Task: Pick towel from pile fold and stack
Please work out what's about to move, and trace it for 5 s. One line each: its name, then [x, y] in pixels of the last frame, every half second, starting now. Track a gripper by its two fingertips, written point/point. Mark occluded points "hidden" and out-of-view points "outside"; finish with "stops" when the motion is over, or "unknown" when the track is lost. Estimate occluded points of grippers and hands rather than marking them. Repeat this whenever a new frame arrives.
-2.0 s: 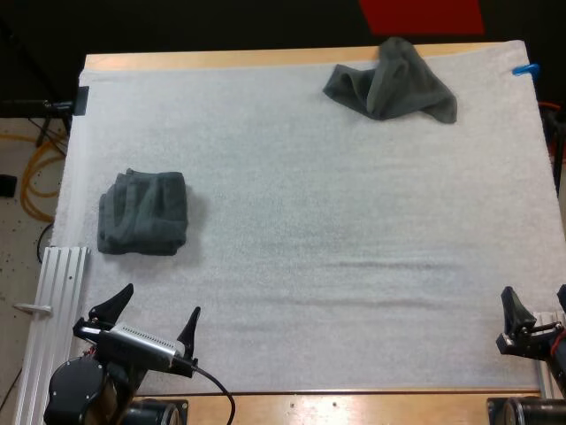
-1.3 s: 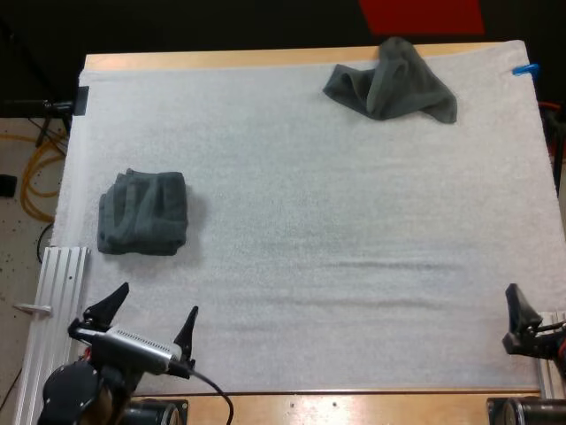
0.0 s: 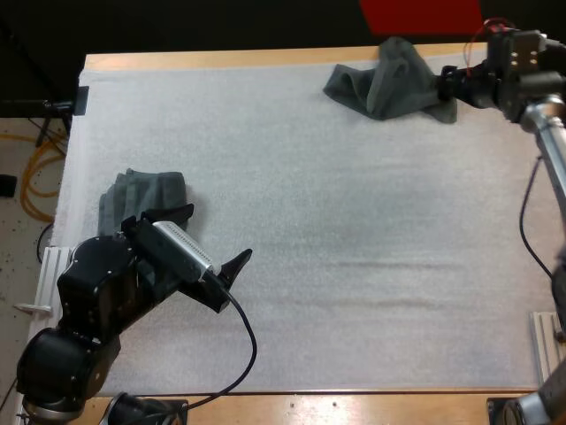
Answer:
dark gray towel: [392, 85] [392, 85] [392, 85] [438, 89] [490, 127] [423, 192] [349, 239] [319, 257] [308, 258] [301, 259] [301, 258]
robot's left gripper: [195, 215]/[247, 249] [195, 215]/[247, 249] [198, 214]/[250, 244] [199, 201]/[251, 233] [191, 219]/[242, 261] [186, 232]/[237, 275] [186, 232]/[237, 275] [186, 232]/[237, 275] [186, 232]/[238, 275] [182, 250]/[234, 287] [188, 272]/[237, 303]
robot's right gripper: [449, 83]/[496, 73] [434, 99]/[476, 96] [451, 105]/[456, 105] [489, 16]/[490, 15] [543, 43]/[545, 42] [409, 166]/[411, 165] [285, 234]/[286, 233] [245, 279]/[269, 248] [323, 237]/[356, 204] [332, 317]/[362, 288] [313, 322]/[341, 305]

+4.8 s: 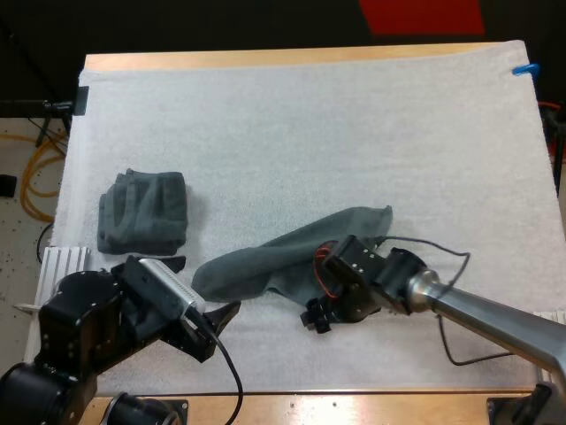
dark gray towel: [301, 259] [301, 258] [309, 262] [322, 271] [327, 275] [327, 275] [327, 274] [330, 267] [341, 251] [342, 268] [335, 268]
robot's left gripper: [186, 268]/[236, 300] [188, 273]/[237, 303] [188, 273]/[238, 305] [212, 299]/[256, 330] [248, 304]/[287, 344] [262, 313]/[289, 339] [263, 317]/[287, 340] [276, 318]/[276, 318] [280, 251]/[281, 251] [263, 265]/[263, 265] [272, 241]/[272, 241]
robot's right gripper: [314, 322]/[344, 299] [319, 311]/[331, 304] [361, 301]/[363, 299] [404, 322]/[405, 320] [408, 324]/[409, 323] [408, 324]/[410, 322] [409, 322]/[410, 320] [411, 311]/[412, 310] [408, 231]/[409, 230] [417, 265]/[419, 264] [416, 267]/[418, 265]

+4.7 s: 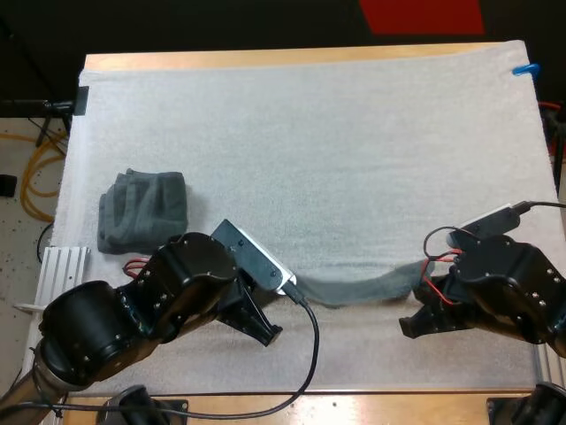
dark gray towel: [341, 283] [332, 258] [323, 234] [317, 210] stops
robot's left gripper: [261, 275]/[262, 275] [269, 200]/[270, 200] [265, 165]/[265, 165] [255, 141]/[273, 147] [224, 77]/[265, 92] [178, 142]/[224, 155] [177, 255]/[217, 260] [189, 274]/[226, 276] [191, 274]/[228, 277] [199, 280]/[234, 283] [234, 279]/[263, 274]
robot's right gripper: [417, 283]/[419, 281] [412, 244]/[414, 243] [398, 181]/[399, 180] [379, 152]/[399, 145] [395, 80]/[447, 64] [456, 135]/[519, 121] [456, 274]/[508, 262] [395, 290]/[431, 294] [372, 264]/[402, 275] [385, 272]/[387, 273] [385, 273]/[386, 273]

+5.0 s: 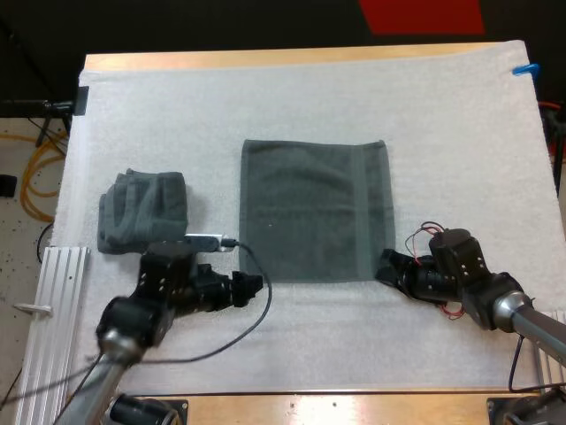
dark gray towel: [317, 213] [317, 213] [317, 213] [317, 213] [316, 223] [316, 229] [315, 217] [315, 214] stops
robot's left gripper: [234, 279]/[263, 274] [248, 278]/[275, 268] [245, 271]/[267, 263] [268, 257]/[270, 257] [261, 280]/[262, 280] [251, 258]/[252, 258] [255, 225]/[255, 225] [252, 211]/[252, 210] [243, 197]/[263, 187] [215, 154]/[244, 156] [196, 215]/[234, 217]
robot's right gripper: [385, 273]/[386, 273] [381, 275]/[382, 276] [381, 275]/[382, 276] [380, 276]/[381, 276] [387, 273]/[388, 273] [396, 252]/[397, 252] [388, 217]/[389, 218] [385, 208]/[386, 208] [381, 179]/[404, 185] [381, 144]/[415, 134] [416, 200]/[453, 191]

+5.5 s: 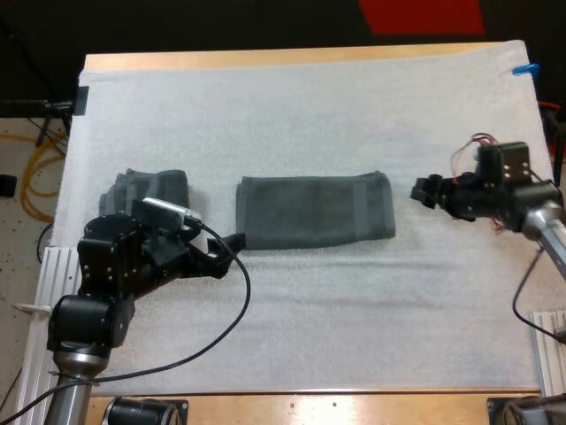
dark gray towel: [315, 212] [315, 212] [315, 212] [355, 211] [403, 211] [391, 214] stops
robot's left gripper: [204, 227]/[242, 232] [213, 236]/[250, 242] [213, 236]/[250, 242] [213, 236]/[250, 242] [213, 236]/[250, 242] [213, 236]/[250, 242] [213, 236]/[250, 242] [275, 232]/[308, 233] [307, 205]/[339, 194] [335, 216]/[371, 206] [341, 222]/[377, 207]
robot's right gripper: [417, 195]/[447, 195] [387, 195]/[411, 197] [368, 204]/[387, 206] [413, 202]/[414, 202] [478, 189]/[479, 188] [385, 207]/[385, 207] [342, 201]/[378, 198] [360, 204]/[405, 180] [411, 237]/[469, 206] [459, 273]/[529, 244] [458, 280]/[527, 253]

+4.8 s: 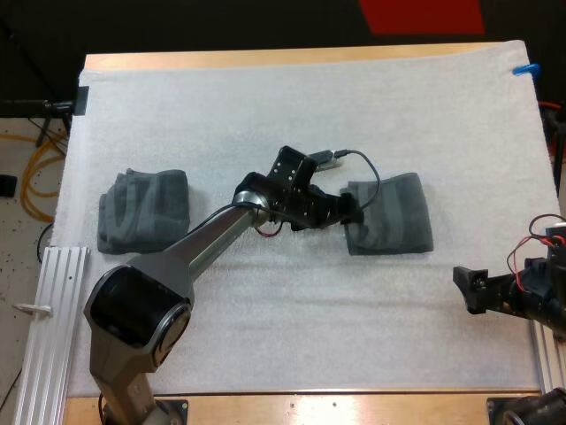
dark gray towel: [386, 215] [387, 215] [392, 215] [395, 213] [292, 185] [177, 182] [141, 191] [132, 206] [132, 212] stops
robot's left gripper: [335, 224]/[372, 211] [352, 225]/[389, 209] [371, 229]/[398, 216] [389, 217]/[391, 216] [292, 179]/[294, 179] [177, 173]/[179, 172] [119, 185]/[121, 184] [89, 188]/[124, 177] [115, 194]/[152, 192] [124, 212]/[160, 210] [118, 176]/[154, 172]
robot's right gripper: [457, 281]/[526, 254] [454, 273]/[522, 245] [451, 274]/[519, 245] [451, 274]/[519, 245] [445, 265]/[511, 237] [444, 263]/[510, 235] [433, 268]/[494, 236] [402, 292]/[431, 235] [397, 290]/[417, 234] [389, 282]/[409, 230] [389, 282]/[409, 230]

